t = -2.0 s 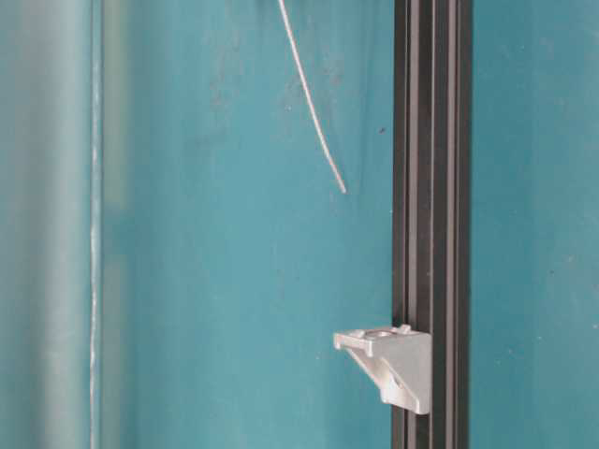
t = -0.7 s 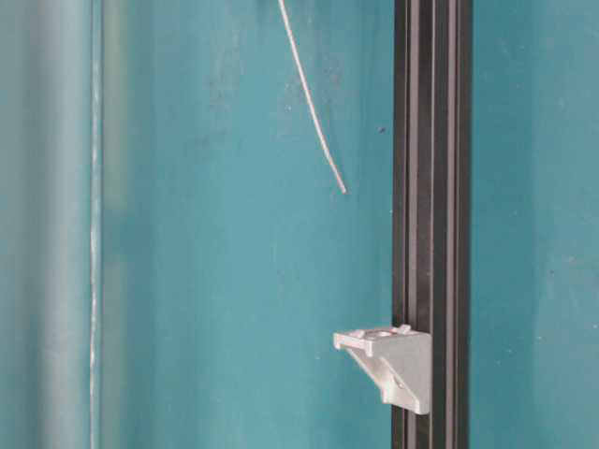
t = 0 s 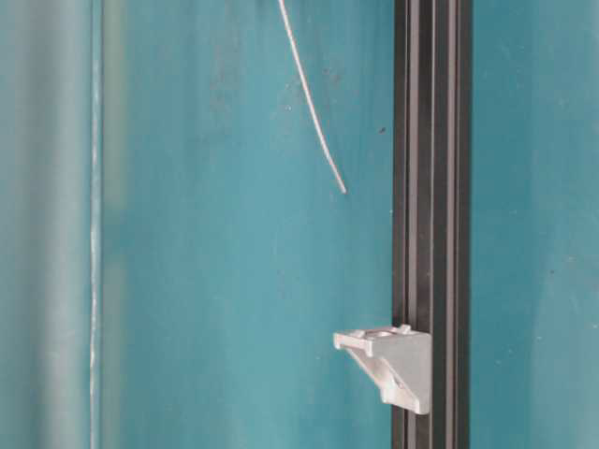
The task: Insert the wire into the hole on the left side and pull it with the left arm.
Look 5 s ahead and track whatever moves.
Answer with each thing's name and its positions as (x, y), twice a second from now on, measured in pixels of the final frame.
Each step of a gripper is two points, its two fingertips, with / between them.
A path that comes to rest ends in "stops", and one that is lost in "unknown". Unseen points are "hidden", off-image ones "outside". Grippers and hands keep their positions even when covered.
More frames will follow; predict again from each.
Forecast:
thin silver wire: (308, 97) (308, 97) (308, 97) (308, 97) (308, 97) (302, 97) (296, 97) (305, 97) stops
black gripper: outside (123, 26)/(178, 0) (199, 54)/(255, 21) (240, 76)/(296, 46) (251, 88)/(308, 64) (266, 94)/(304, 78) (274, 98)/(282, 94) (256, 104)/(264, 99) outside outside outside

